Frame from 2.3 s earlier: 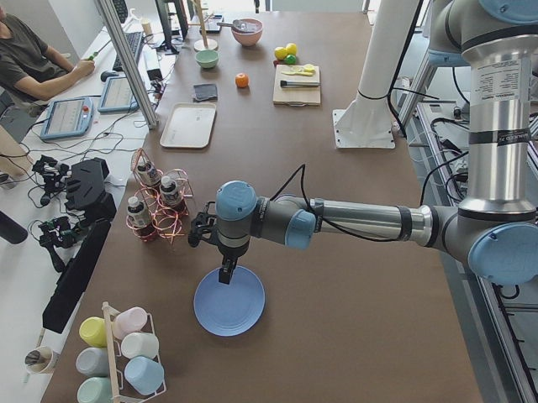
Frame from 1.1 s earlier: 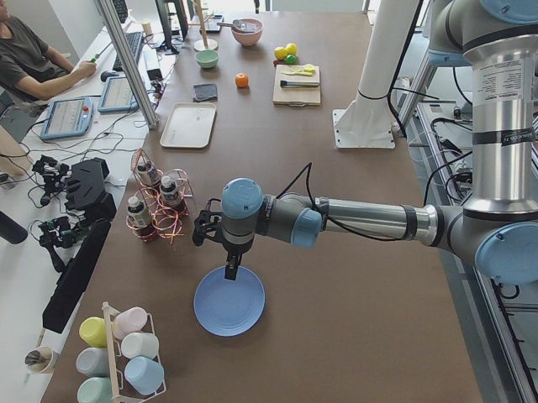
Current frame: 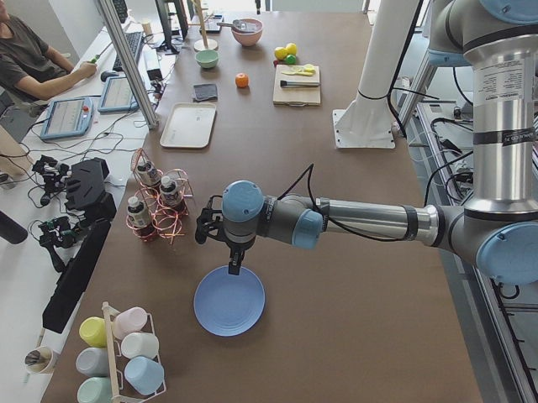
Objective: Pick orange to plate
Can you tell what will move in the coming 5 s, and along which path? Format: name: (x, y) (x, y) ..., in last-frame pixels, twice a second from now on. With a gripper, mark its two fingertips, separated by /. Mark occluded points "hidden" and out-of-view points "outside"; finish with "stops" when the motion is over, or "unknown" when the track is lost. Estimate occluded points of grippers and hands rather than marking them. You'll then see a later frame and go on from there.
blue plate: (230, 301) (230, 301) (230, 301) (230, 301) (230, 301) (230, 301) (230, 301) (231, 301) (233, 301) (224, 264) (228, 214)
robot's left gripper: (235, 268)/(242, 239) (238, 270)/(245, 241) (236, 275)/(243, 247) (217, 304)/(226, 277) (212, 326)/(221, 298) (215, 341)/(224, 313) (220, 345)/(227, 321) (224, 346)/(230, 325) (227, 340)/(229, 332) (214, 303)/(215, 301) (216, 229)/(216, 228)
robot's right gripper: (259, 13)/(258, 5) (261, 13)/(259, 7) (262, 15)/(260, 8) (263, 18)/(260, 12) (264, 20)/(260, 14) (264, 21)/(260, 14) (264, 21)/(260, 15) (263, 21)/(260, 15) (264, 21)/(260, 15) (260, 22)/(257, 17) (253, 37)/(251, 31)

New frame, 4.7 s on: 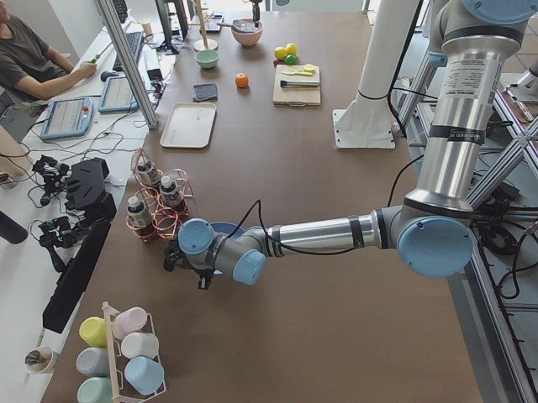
blue plate: (220, 249) (232, 197) (244, 146) (256, 135) (268, 124) (271, 121) stops
orange fruit: (241, 80) (241, 80) (241, 80) (241, 80) (241, 80) (245, 80) (250, 80) (257, 86) (271, 110) (274, 117) (275, 118)
robot's left gripper: (211, 276)/(211, 275) (224, 208)/(224, 207) (248, 164)/(248, 163) (268, 146)/(268, 145) (277, 139)/(277, 138) (278, 142)/(276, 133) (274, 142)/(270, 126) (251, 158)/(250, 140) (234, 180)/(236, 162) stops
robot's right gripper: (257, 26)/(255, 21) (251, 44)/(249, 38) (245, 61)/(244, 54) (243, 72)/(241, 64) (242, 78)/(240, 69) (242, 81)/(241, 73) (241, 78)/(240, 72) (259, 88)/(260, 82) (274, 115)/(274, 107) (274, 121)/(275, 113) (274, 121)/(274, 112)

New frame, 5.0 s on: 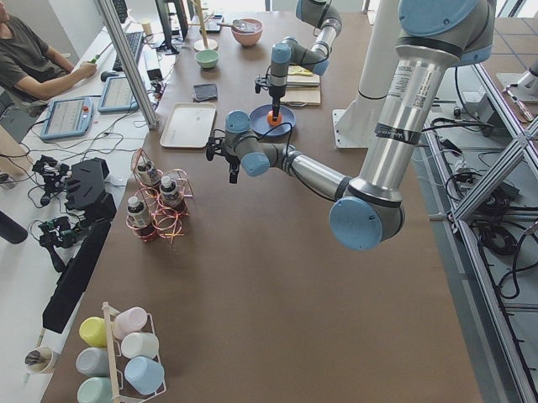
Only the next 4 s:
robot's left gripper: (233, 183)/(235, 164) (231, 181)/(234, 163) (212, 192)/(217, 173) (185, 218)/(196, 195) (181, 275)/(195, 246) (189, 285)/(203, 255) (192, 289)/(206, 260) stops
robot's right gripper: (274, 121)/(274, 112) (269, 115)/(270, 105) (254, 73)/(255, 64) (254, 35)/(252, 28) (259, 16)/(256, 9) stops

